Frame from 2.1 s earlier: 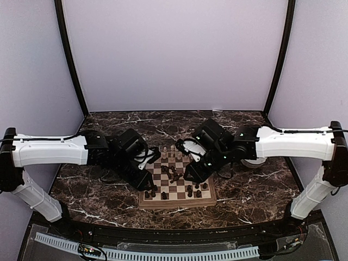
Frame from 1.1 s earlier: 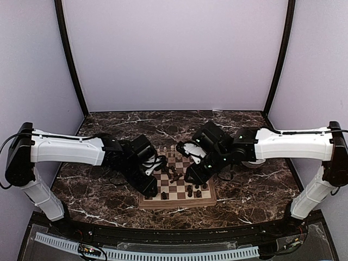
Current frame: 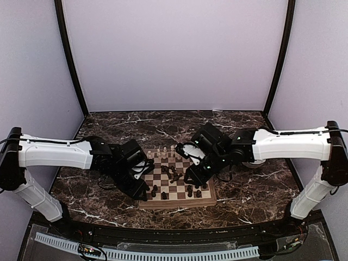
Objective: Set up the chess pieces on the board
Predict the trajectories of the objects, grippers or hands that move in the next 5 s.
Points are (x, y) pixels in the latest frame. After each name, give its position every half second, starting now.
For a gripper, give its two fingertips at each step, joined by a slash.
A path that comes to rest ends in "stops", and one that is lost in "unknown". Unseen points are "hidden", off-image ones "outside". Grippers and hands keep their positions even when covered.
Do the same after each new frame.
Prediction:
robot's left gripper: (139, 195)/(145, 198) (140, 197)/(145, 200) (145, 196)/(148, 198) (146, 194)/(149, 196) (145, 191)/(151, 195) (150, 187)/(157, 192) (152, 192)/(159, 196) (153, 193)/(160, 197) (154, 193)/(160, 197) (153, 188)/(160, 193) (162, 154)/(168, 157)
robot's right gripper: (185, 181)/(190, 177) (185, 181)/(190, 177) (185, 181)/(191, 177) (186, 183)/(191, 178) (186, 183)/(191, 178) (186, 183)/(191, 179) (186, 184)/(192, 180) (187, 184)/(192, 180) (187, 184)/(192, 180) (187, 184)/(192, 179) (190, 171)/(195, 167)

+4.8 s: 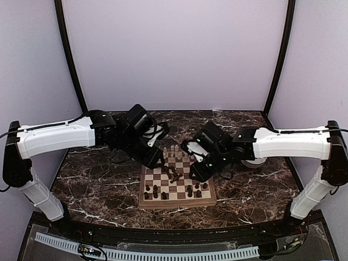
tall dark chess piece: (175, 179) (175, 179) (175, 179) hidden hidden hidden (181, 165) (182, 164) (184, 163) (181, 168) (176, 177)
dark chess piece: (173, 169) (173, 169) (173, 169) hidden hidden hidden hidden hidden (191, 177) stops
dark chess piece: (176, 175) (176, 175) (176, 175) hidden hidden hidden hidden hidden (191, 183) stops
robot's left gripper: (156, 160)/(163, 164) (159, 162)/(166, 165) (164, 173)/(169, 176) (172, 178)/(177, 182) (171, 179)/(175, 181) (172, 179)/(174, 180) (175, 169)/(177, 170) (178, 167)/(180, 168) (178, 167)/(180, 168) (180, 163)/(182, 165) (181, 163)/(182, 165)
robot's right gripper: (190, 176)/(196, 172) (188, 168)/(193, 165) (195, 162)/(200, 159) (203, 162)/(209, 160) (203, 163)/(208, 161) (197, 162)/(203, 161) (191, 148)/(196, 151) (186, 151)/(190, 155) (186, 157)/(190, 161) (187, 159)/(191, 163) (188, 159)/(192, 163)

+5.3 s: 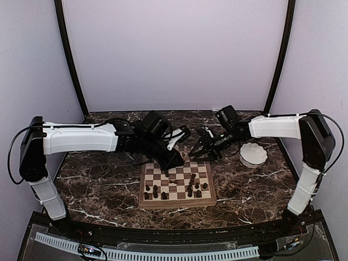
tall dark chess piece: (173, 182) (165, 190) stops
dark chess pawn: (166, 169) (166, 169) (166, 169) (168, 172) (170, 176) (159, 174) (147, 173) (146, 176) (148, 177) stops
robot's left gripper: (181, 163)/(183, 164) (179, 165)/(180, 166) (173, 161)/(174, 162) (171, 174)/(171, 174) (170, 178)/(170, 178) (158, 171)/(159, 171) (145, 179)/(146, 177) (145, 177)/(146, 175) (147, 178)/(148, 175) (144, 173)/(147, 167) (147, 159)/(152, 160)
robot's right gripper: (190, 155)/(194, 160) (194, 151)/(198, 154) (188, 158)/(191, 154) (176, 176)/(179, 168) (177, 182)/(179, 171) (182, 178)/(185, 168) (182, 169)/(186, 160) (186, 177)/(189, 168) (186, 176)/(189, 167) (186, 176)/(190, 167) (188, 173)/(191, 164)

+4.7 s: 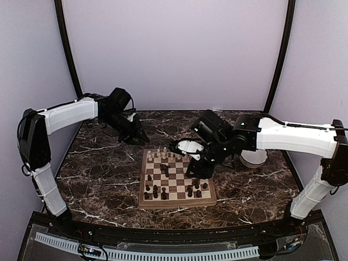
dark chess pawn: (150, 178) (150, 178) (150, 178) (150, 178) (162, 179) (173, 182) (174, 185) (172, 187) (171, 187) stops
robot's left gripper: (145, 146)/(149, 143) (142, 166)/(147, 167) (145, 173)/(150, 175) (147, 176)/(150, 177) (154, 171)/(156, 172) (174, 180)/(176, 182) (173, 184)/(175, 185) (173, 185)/(175, 187) (172, 185)/(177, 188) (159, 183)/(165, 186) (161, 184)/(167, 187)
robot's right gripper: (187, 176)/(191, 167) (193, 171)/(197, 162) (194, 171)/(198, 163) (195, 172)/(199, 164) (197, 169)/(202, 161) (213, 157)/(219, 151) (215, 159)/(221, 153) stops

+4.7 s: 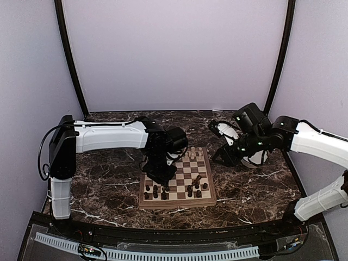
tall dark chess piece: (164, 190) (164, 190) (164, 190) (164, 190) (165, 191) (167, 190) (168, 186) stops
dark chess pawn: (167, 188) (170, 189) (170, 189) (170, 189) (170, 189) (170, 188) (171, 184) (172, 182) stops
robot's left gripper: (160, 183)/(166, 186) (164, 184)/(170, 187) (166, 180)/(171, 183) (158, 187)/(163, 190) (161, 189)/(166, 191) (161, 186)/(166, 188) (163, 183)/(167, 184) (165, 180)/(166, 180) (164, 178)/(169, 180) (167, 182)/(171, 184) (166, 182)/(169, 183)

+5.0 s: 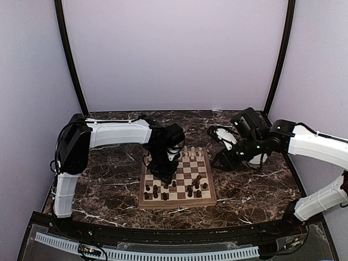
tall dark chess piece: (167, 184) (168, 178) (184, 116) (189, 111) (187, 109) (185, 110) (176, 120) (175, 124) (176, 127) (173, 133) (164, 145)
robot's left gripper: (166, 182)/(170, 183) (169, 175)/(171, 176) (183, 110)/(186, 110) (189, 101)/(192, 101) (187, 104)/(189, 104) (183, 105)/(187, 105) (165, 115)/(170, 111) (172, 125)/(175, 120) (175, 129)/(178, 124) (175, 128)/(176, 126) (162, 152)/(164, 152)
robot's right gripper: (212, 165)/(218, 160) (211, 164)/(217, 158) (198, 135)/(205, 131) (182, 117)/(189, 114) (181, 113)/(187, 110) (183, 112)/(185, 111) (176, 128)/(178, 126) (175, 133)/(177, 131) (175, 134)/(176, 131) (174, 135)/(177, 130) (206, 160)/(214, 155)

